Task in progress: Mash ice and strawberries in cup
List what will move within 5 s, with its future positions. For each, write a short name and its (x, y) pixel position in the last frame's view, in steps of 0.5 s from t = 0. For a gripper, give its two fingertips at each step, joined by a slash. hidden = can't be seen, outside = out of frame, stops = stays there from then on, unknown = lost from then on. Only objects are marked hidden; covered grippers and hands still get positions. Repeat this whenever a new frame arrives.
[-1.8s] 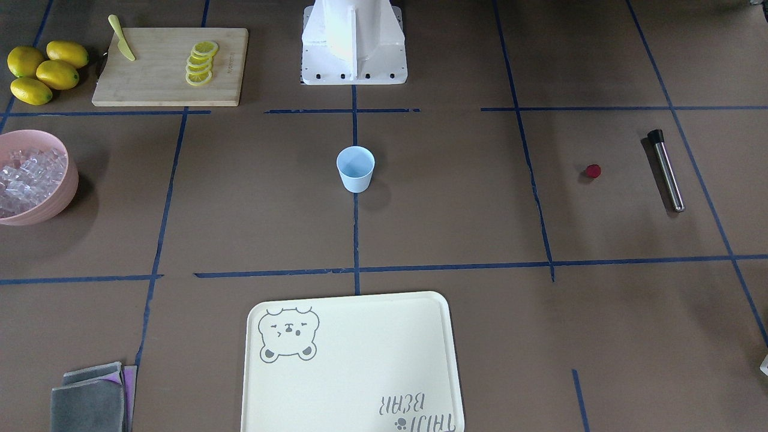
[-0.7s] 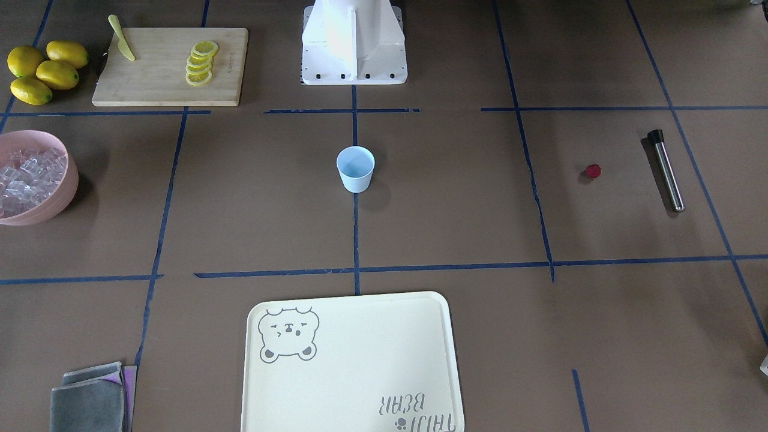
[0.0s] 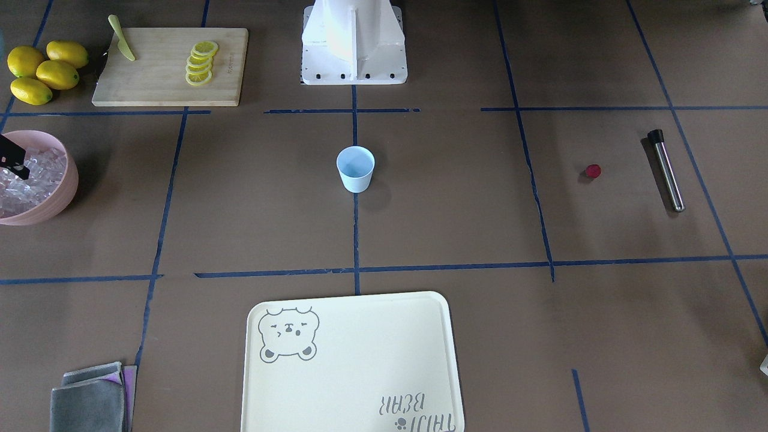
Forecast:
clear ice cube: (16, 190) (16, 190) (16, 190) (27, 190) (42, 190) (124, 178) (225, 164) (327, 150) (358, 153) (357, 164) (356, 173)
robot's right gripper: (28, 177)/outside (37, 182)/outside (40, 185)/(2, 189) (32, 190)/(18, 192) (46, 192)/(32, 196) (145, 183)/(132, 189) (278, 166)/(265, 170) (356, 144)/(343, 146) (370, 151)/(357, 152) (373, 152)/(348, 154) (351, 154)/(307, 159)

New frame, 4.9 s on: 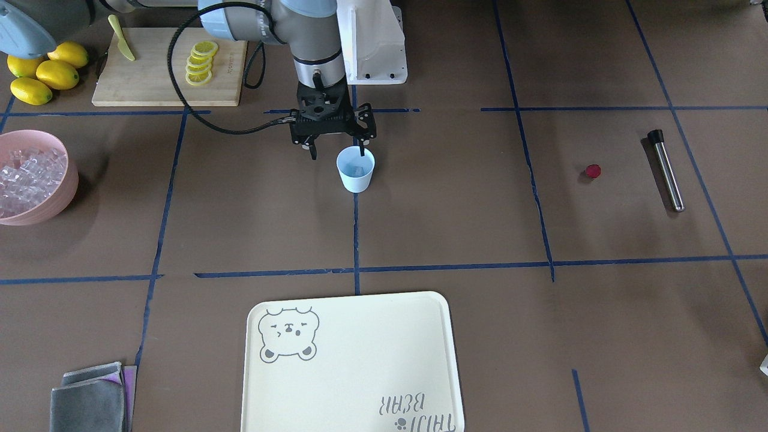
robot's right gripper: (362, 153)/(318, 156) (264, 166)/(217, 173) (139, 171)/(90, 181) (68, 161)/(20, 167) (50, 165)/(11, 159) (38, 159)/(7, 152) (42, 161)/(15, 155) (47, 163)/(20, 158) (48, 165)/(25, 160) stops

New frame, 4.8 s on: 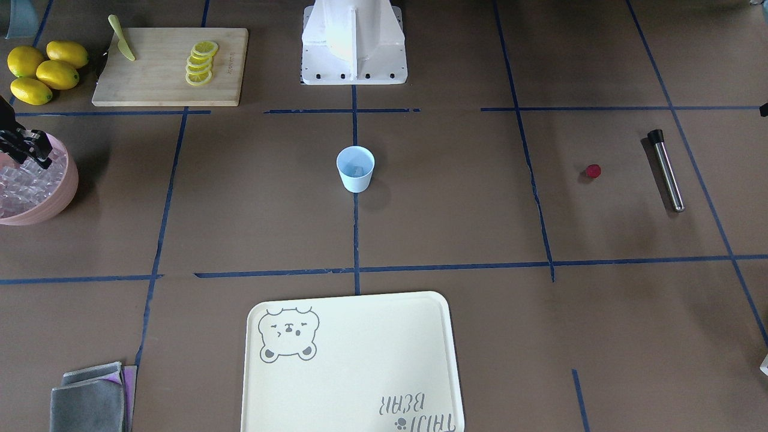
clear ice cube: (26, 167) (26, 167) (26, 167) (26, 161) (75, 159) (156, 159) (227, 158) (293, 156) (352, 154) (353, 161) (354, 168)
robot's right gripper: (49, 167)/(27, 162) (45, 169)/(23, 165) (40, 169)/(27, 167) (38, 165)/(26, 163) (57, 160)/(44, 161) (146, 165)/(132, 167) (272, 147)/(259, 148) (347, 150)/(335, 150) (359, 149)/(347, 149) (368, 146)/(338, 146) (366, 153)/(321, 151)

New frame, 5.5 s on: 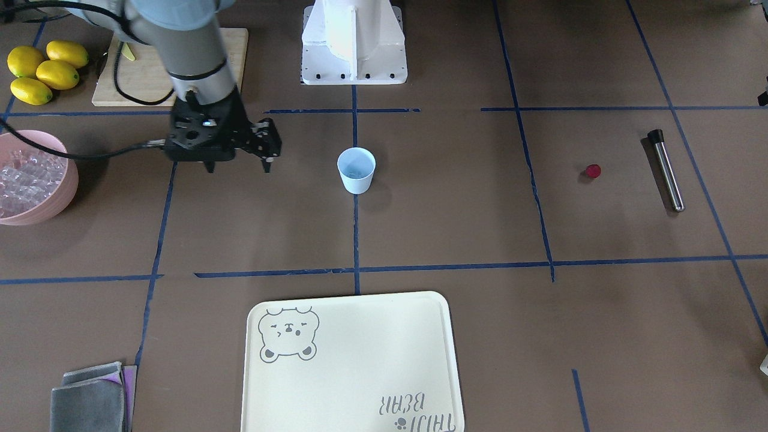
clear ice cube: (8, 178) (8, 178) (8, 178) (8, 178) (8, 178) (8, 178) (13, 181) (19, 186) (131, 176) (246, 165) (335, 155)
robot's right gripper: (270, 170)/(219, 170) (124, 167)/(69, 170) (52, 164)/outside (31, 177)/outside (27, 176)/outside (30, 174)/outside (20, 176)/(8, 177) (28, 185)/(16, 187) (122, 198)/(110, 200) (256, 175)/(244, 176) (343, 155)/(332, 155)

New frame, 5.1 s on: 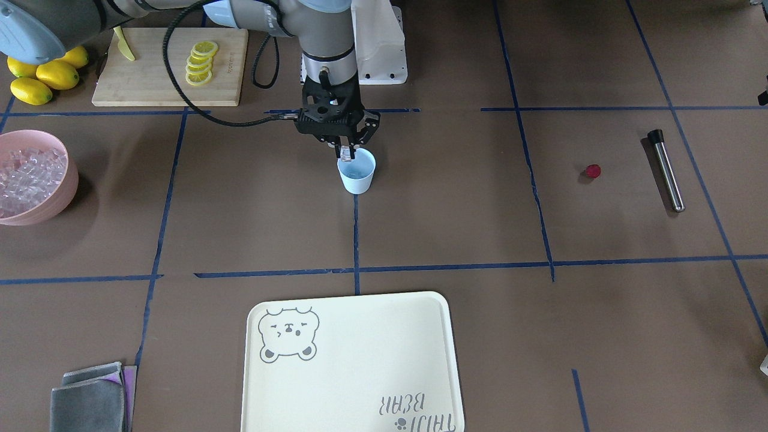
clear ice cube: (346, 154) (348, 156) (350, 160) (350, 164) stops
robot's left gripper: outside/(762, 102) outside/(761, 102) outside/(761, 102) outside/(761, 102) outside/(762, 103) outside/(765, 110) outside outside outside/(749, 130) (719, 150)/(676, 142) (653, 158)/(613, 154)
robot's right gripper: (351, 155)/(340, 154) (363, 153)/(352, 152) (374, 152)/(339, 149) (378, 153)/(334, 149) (319, 189)/(269, 186) (157, 217)/(99, 222) outside outside outside stops

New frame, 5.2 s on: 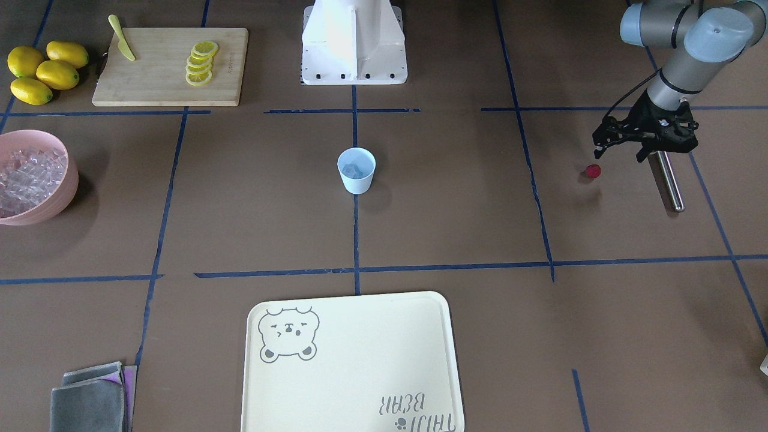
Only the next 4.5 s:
red strawberry: (593, 172) (593, 172) (593, 172) (583, 169) (532, 156) (480, 144) (434, 142) (398, 159) (361, 176) (355, 179)
robot's left gripper: (637, 160)/(598, 156) (622, 169)/(585, 164) (610, 172)/(576, 167) (601, 172)/(578, 169) (583, 169)/(571, 167) (527, 158)/(513, 155) (418, 134)/(403, 133) (366, 141)/(351, 141) (375, 138)/(339, 138) (416, 140)/(371, 136)

